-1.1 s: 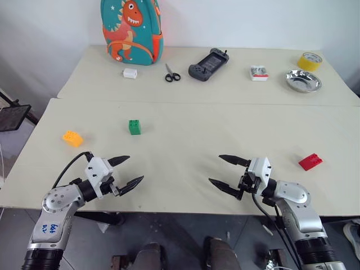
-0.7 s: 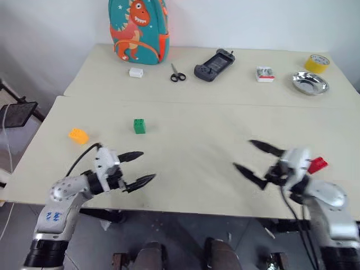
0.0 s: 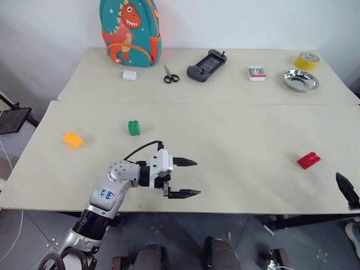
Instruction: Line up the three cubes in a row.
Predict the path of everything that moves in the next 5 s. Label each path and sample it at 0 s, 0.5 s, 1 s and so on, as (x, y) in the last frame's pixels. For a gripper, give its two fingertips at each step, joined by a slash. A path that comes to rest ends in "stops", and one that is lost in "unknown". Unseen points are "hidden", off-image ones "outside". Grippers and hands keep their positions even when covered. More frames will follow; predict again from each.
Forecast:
red toy block: (309, 160) (316, 165) (301, 162) (226, 151) (205, 153) stops
green toy block: (134, 128) (140, 126) (139, 127) (136, 127) (135, 127) (135, 127) (137, 127) (137, 127) (140, 128) (150, 144) (177, 150)
yellow toy block: (73, 140) (80, 136) (79, 137) (74, 138) (73, 139) (73, 138) (75, 138) (75, 138) (78, 136) (78, 136) (75, 137)
left gripper: (197, 164)/(201, 192) (188, 166)/(192, 193) (182, 165)/(187, 192) (168, 166)/(175, 190) (151, 166)/(161, 188) (118, 159)/(137, 173) (88, 159)/(115, 164) (126, 129)/(152, 128) (134, 125)/(150, 125) (150, 137)/(156, 147) (180, 142)/(182, 155)
right gripper: (359, 160)/(336, 172) (328, 153)/(309, 165) (295, 154)/(289, 162) (216, 146)/(216, 158) (198, 146)/(198, 159) (209, 132)/(207, 157) (235, 138)/(228, 164) (230, 141)/(224, 167) (232, 145)/(225, 171) (240, 149)/(232, 174) (245, 154)/(235, 180)

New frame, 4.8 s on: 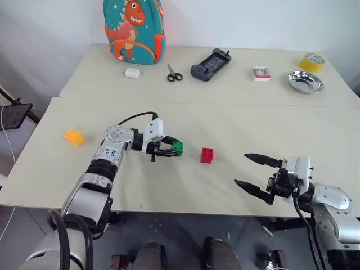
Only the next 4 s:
green toy block: (177, 149) (177, 151) (170, 152) stops
yellow toy block: (74, 138) (76, 136) (66, 142) (72, 139) (70, 140) (71, 141) (106, 152) (137, 158) (141, 154)
left gripper: (181, 141)/(182, 153) (180, 144)/(182, 160) (144, 154)/(150, 175) (55, 183)/(79, 183) (49, 157)/(74, 158) (64, 140)/(84, 142) (109, 148)/(117, 155) (144, 151)/(145, 165) (146, 143)/(148, 161)
right gripper: (244, 155)/(234, 180) (247, 153)/(236, 179) (233, 148)/(225, 176) (216, 144)/(212, 175) (211, 141)/(207, 172) (212, 143)/(206, 174) (220, 146)/(213, 176) (229, 150)/(222, 180) (232, 155)/(226, 184)

